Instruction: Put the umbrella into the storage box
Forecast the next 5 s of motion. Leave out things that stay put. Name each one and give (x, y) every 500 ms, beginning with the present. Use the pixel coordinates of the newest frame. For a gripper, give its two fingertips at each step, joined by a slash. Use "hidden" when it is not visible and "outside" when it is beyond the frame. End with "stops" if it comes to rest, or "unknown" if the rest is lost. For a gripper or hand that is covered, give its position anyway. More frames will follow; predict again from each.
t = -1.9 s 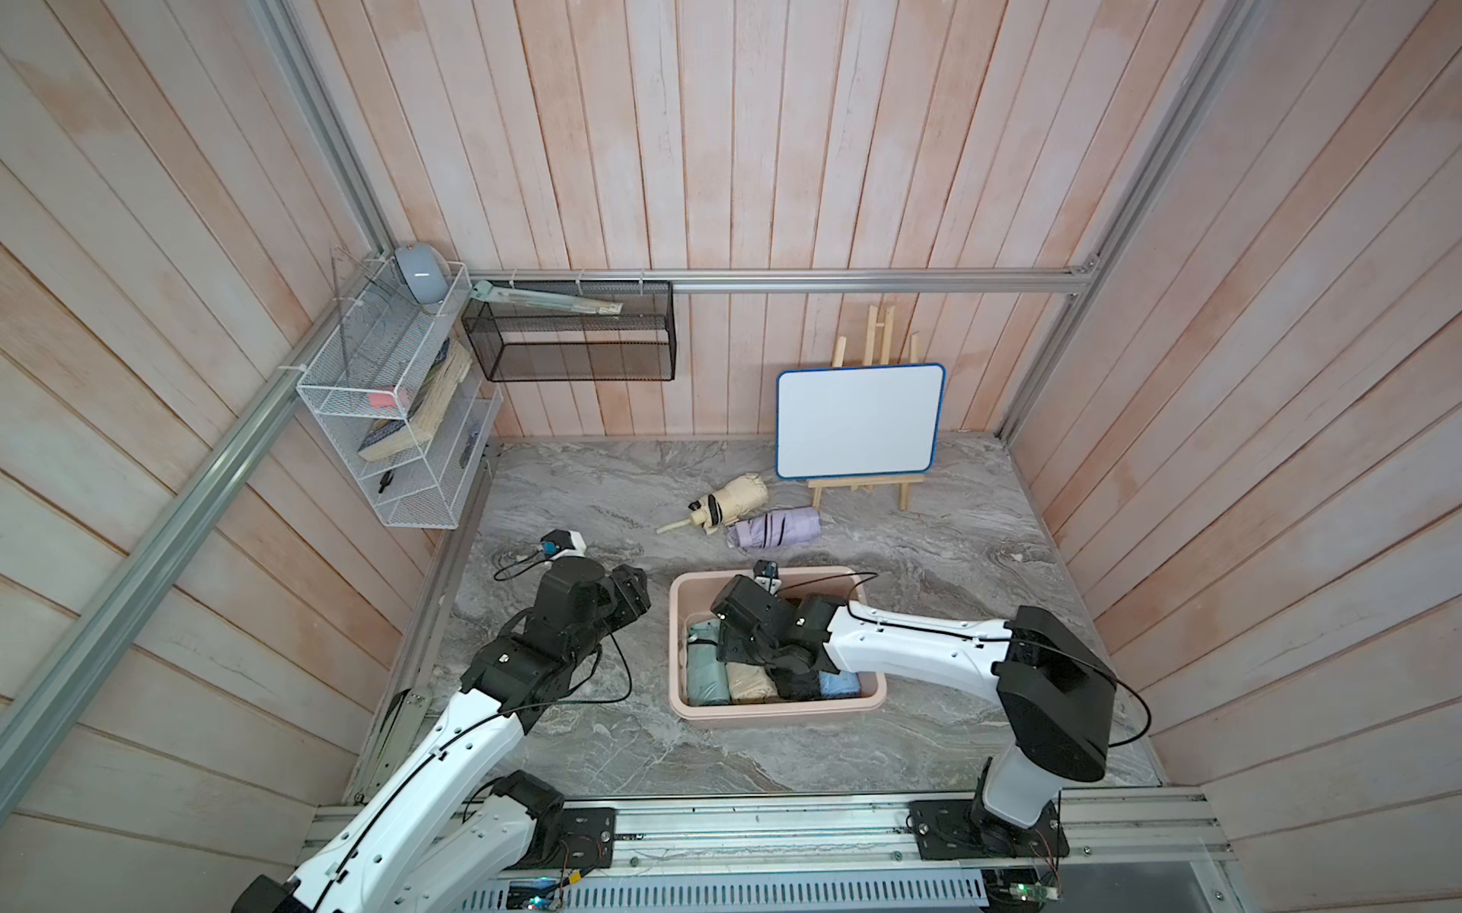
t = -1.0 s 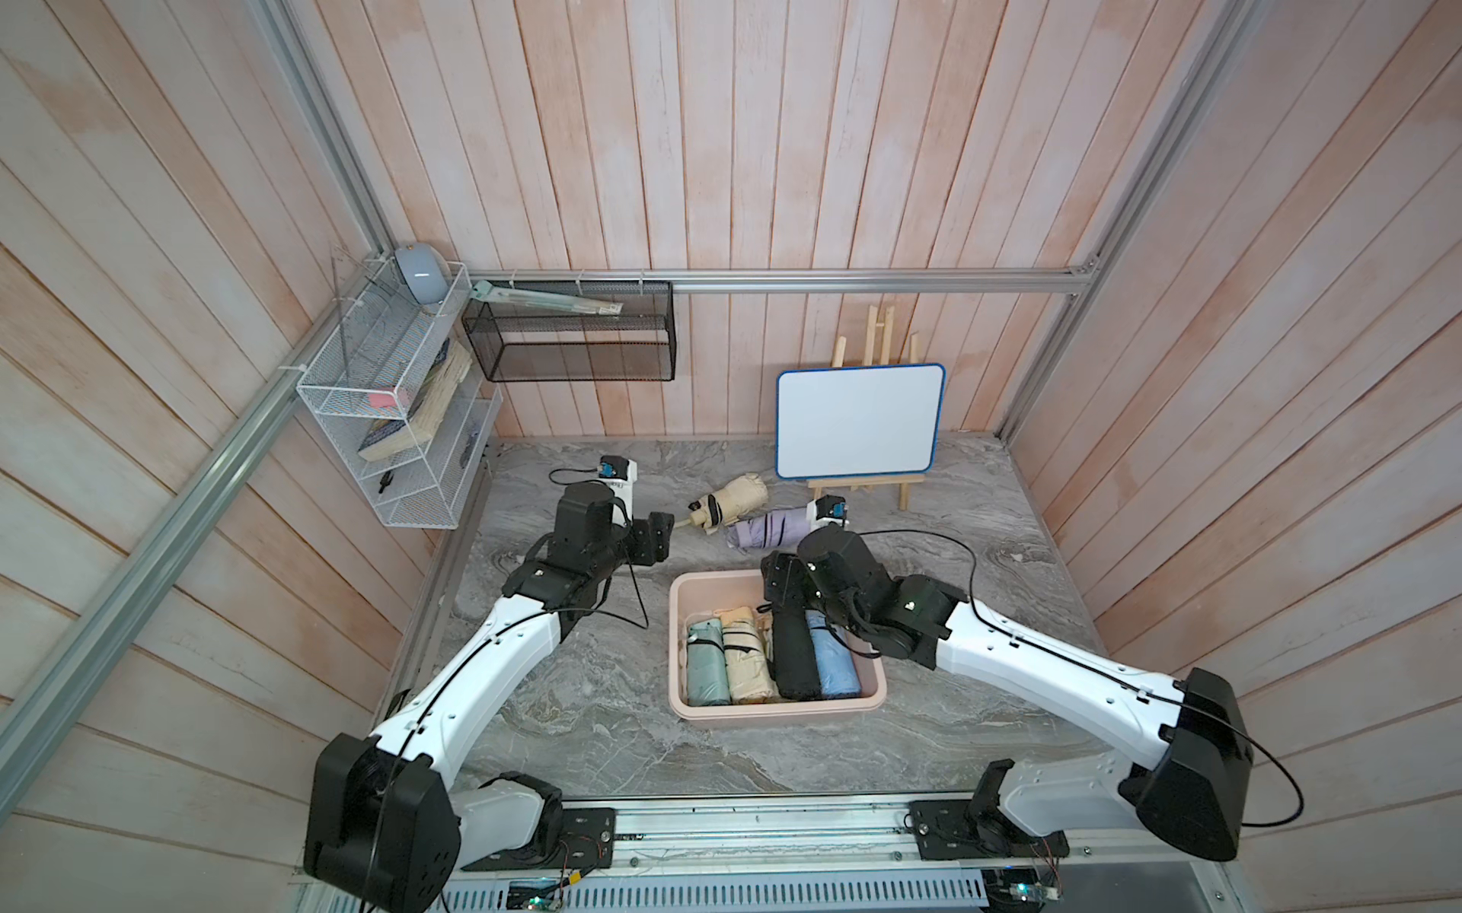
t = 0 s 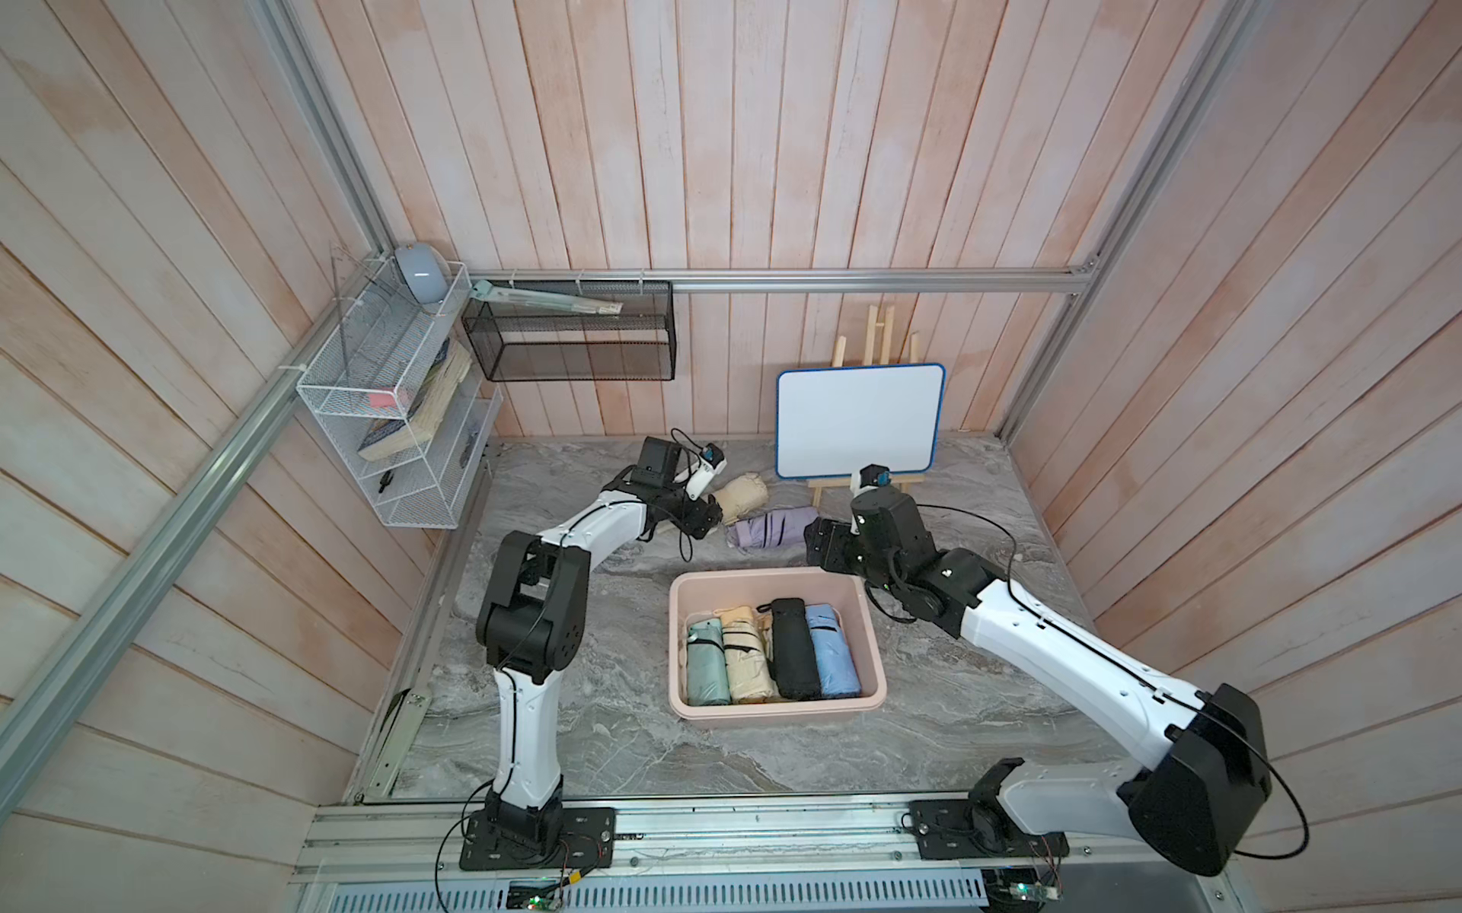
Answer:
cream folded umbrella: (724, 504) (724, 504) (724, 503) (712, 495) (697, 466) (705, 488) (728, 526) (741, 541) stops
robot's left gripper: (691, 493)/(721, 517) (694, 499)/(720, 525) (704, 503)/(717, 519) (691, 502)/(703, 517) (665, 469)/(679, 485) (664, 494)/(677, 515) (691, 529)/(699, 553) (700, 536)/(706, 561) (702, 538)/(708, 563) (703, 535)/(709, 560) (690, 510)/(718, 571)
robot's right gripper: (805, 531)/(849, 537) (814, 539)/(856, 547) (823, 538)/(865, 548) (826, 540)/(868, 550) (819, 530)/(863, 540) (781, 509)/(823, 515) (752, 518)/(791, 523) (751, 536)/(792, 542) (754, 545)/(774, 550) (760, 541)/(771, 545) (766, 545)/(775, 549)

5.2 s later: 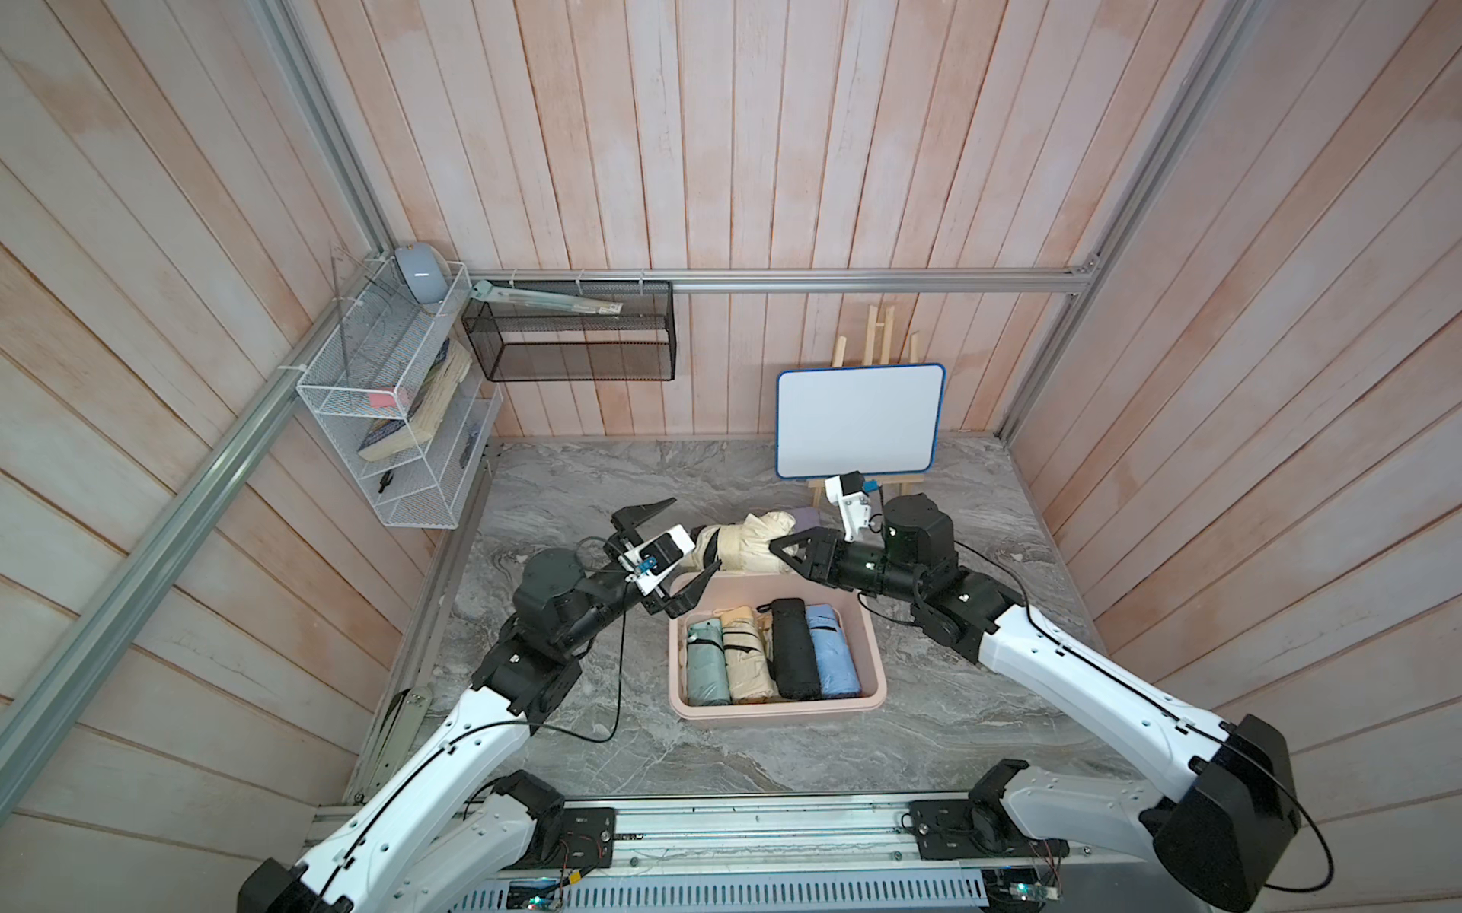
cream folded umbrella: (745, 543) (749, 537) (747, 532) (736, 540) (736, 543) (732, 573) (738, 629) (731, 651) (732, 651) (733, 653) (717, 652)
robot's left gripper: (674, 501)/(718, 561) (655, 514)/(690, 490) (725, 560)/(719, 500) (735, 565)/(721, 503) (733, 550)/(726, 519) (712, 571)/(720, 546) (723, 613)/(747, 602) (711, 640)/(736, 635) (701, 638)/(745, 632) (671, 591)/(725, 580) (668, 627)/(702, 623)
robot's right gripper: (771, 544)/(780, 549) (778, 537)/(788, 541) (772, 533)/(783, 536) (757, 543)/(768, 545) (757, 546)/(766, 547) (782, 549)/(805, 551) (808, 566)/(832, 570) (827, 565)/(851, 571) (832, 570)/(857, 576) (843, 572)/(872, 581) (867, 556)/(897, 569)

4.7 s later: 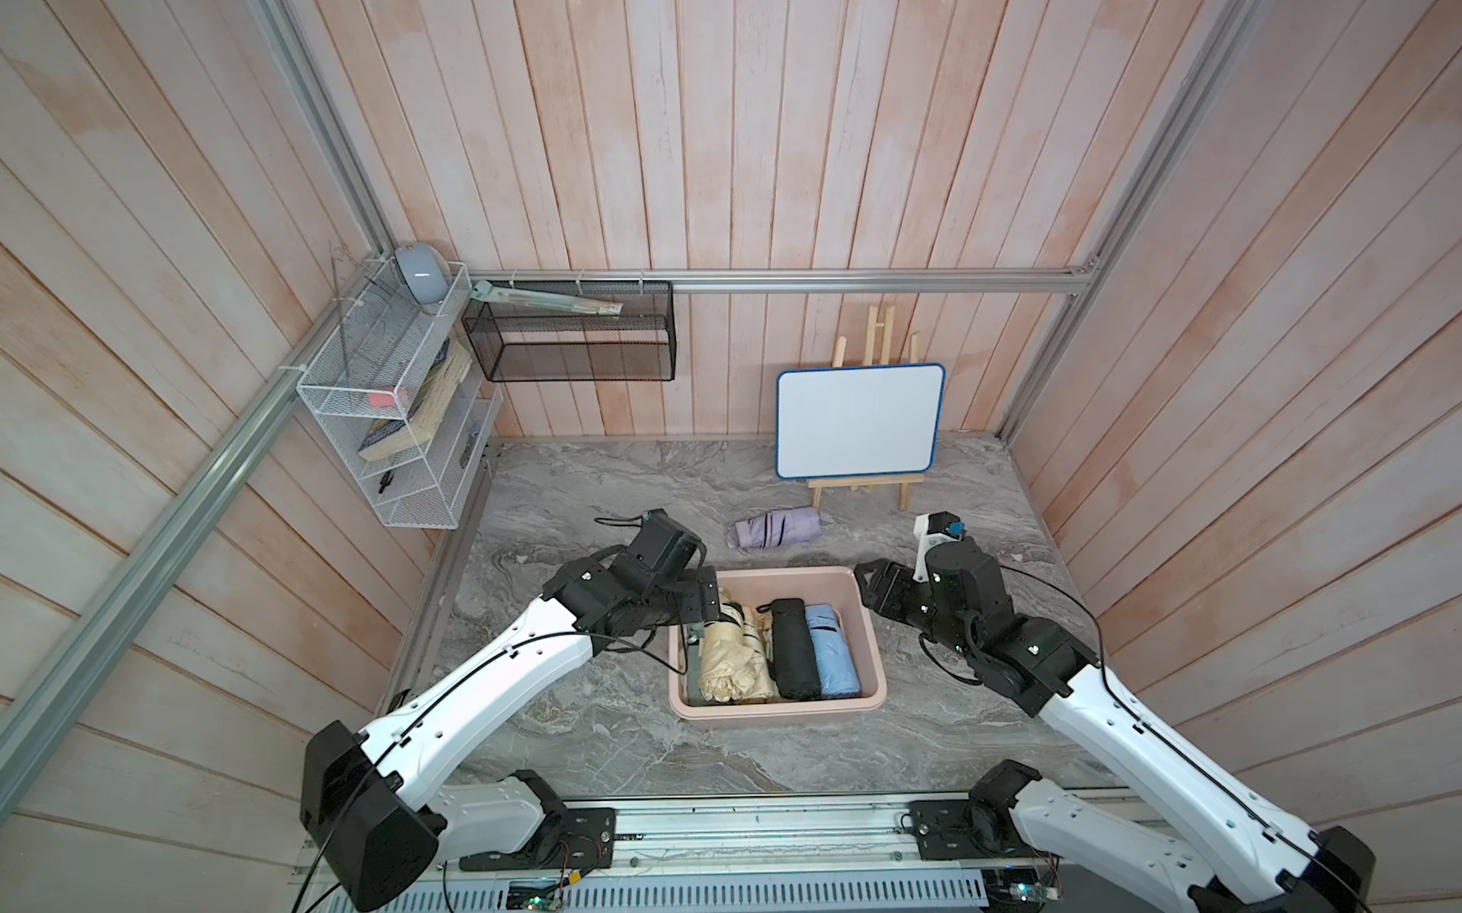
cream folded umbrella: (733, 653) (707, 652) (675, 648) (631, 637) (613, 630) (610, 630) (610, 630) (610, 630) (610, 628) (616, 625) (637, 624)
lilac folded umbrella: (774, 530) (774, 530) (774, 530) (774, 530) (774, 529) (772, 532) (777, 551) (785, 570) (789, 572) (816, 580) (835, 581)
pink storage box: (777, 644) (749, 645) (716, 642) (669, 622) (647, 610) (644, 607) (644, 607) (644, 607) (644, 607) (650, 606) (674, 607)
black folded umbrella: (790, 648) (768, 649) (738, 644) (688, 615) (663, 597) (660, 596) (660, 596) (660, 596) (660, 596) (667, 596) (691, 600)
robot's left gripper: (658, 603)/(716, 595) (671, 619)/(682, 617) (617, 619)/(626, 617) (566, 627)/(574, 623) (543, 632)/(551, 626) (541, 630)/(549, 624) (541, 629)/(549, 623) (541, 627)/(549, 622) (542, 626)/(550, 620) (544, 621)/(552, 616) (573, 612)/(582, 608)
robot's right gripper: (857, 568)/(887, 579) (863, 556)/(893, 568) (826, 531)/(860, 527) (800, 534)/(819, 502) (781, 534)/(788, 499) (764, 540)/(769, 508) (776, 580)/(781, 549) (777, 592)/(782, 552) (778, 591)/(781, 560) (804, 601)/(811, 575) (838, 581)/(861, 564)

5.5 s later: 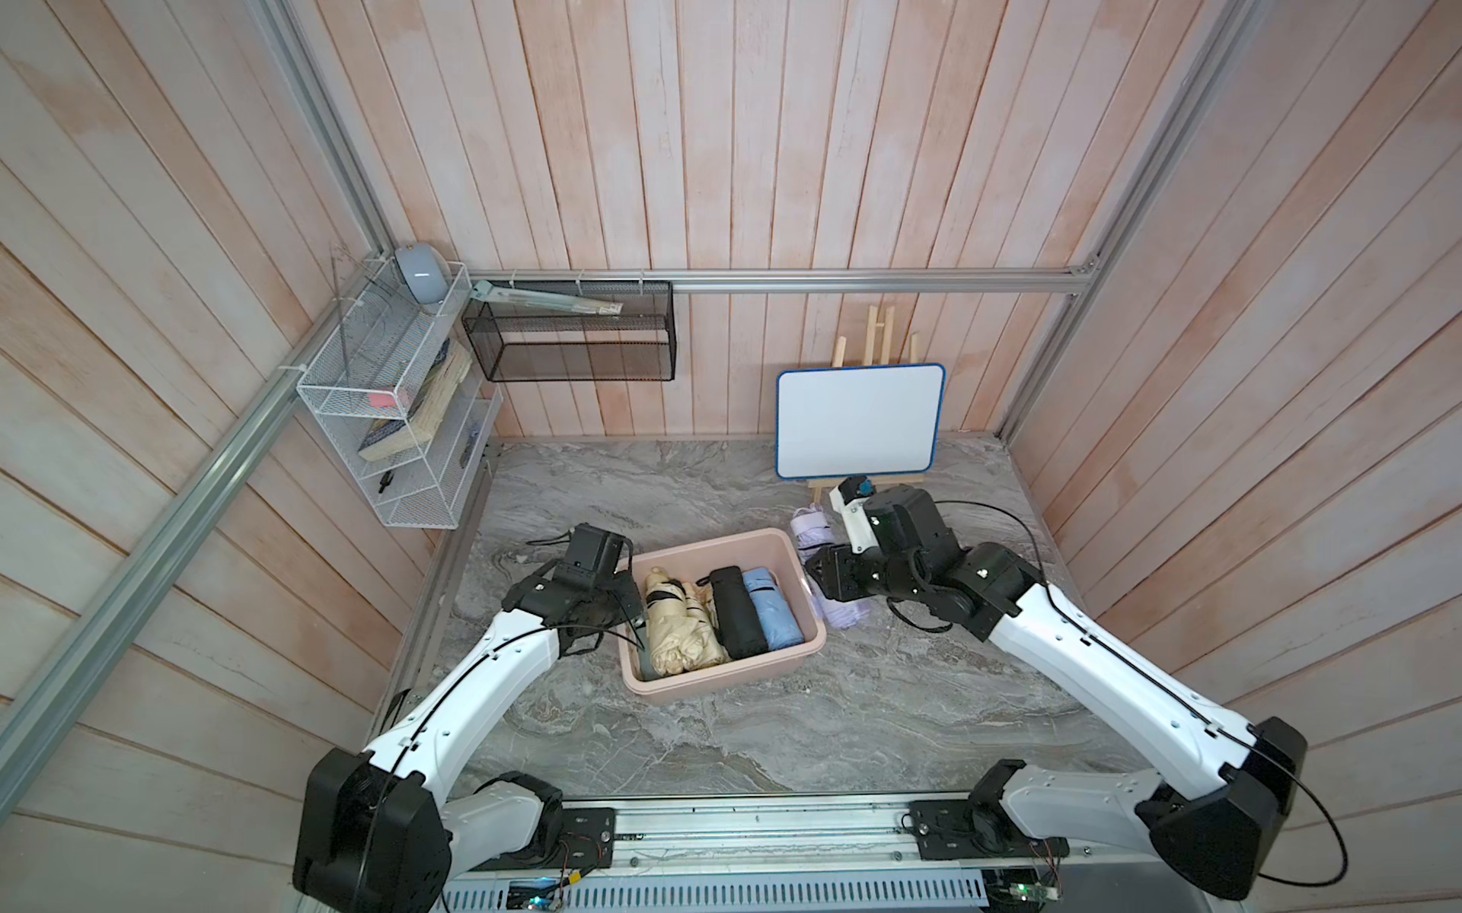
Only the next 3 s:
lilac folded umbrella: (827, 568) (761, 598) (737, 605) (728, 609) stops
robot's left gripper: (620, 603)/(628, 600) (636, 602)/(644, 599) (636, 601)/(644, 598) (629, 595)/(662, 582) (554, 539)/(606, 512) (506, 572)/(563, 554) (534, 554)/(589, 550)
robot's right gripper: (808, 565)/(836, 560) (731, 596)/(760, 595) (714, 597)/(742, 598) (708, 585)/(751, 586) (843, 517)/(899, 526) (942, 562)/(999, 578) (931, 566)/(988, 572)

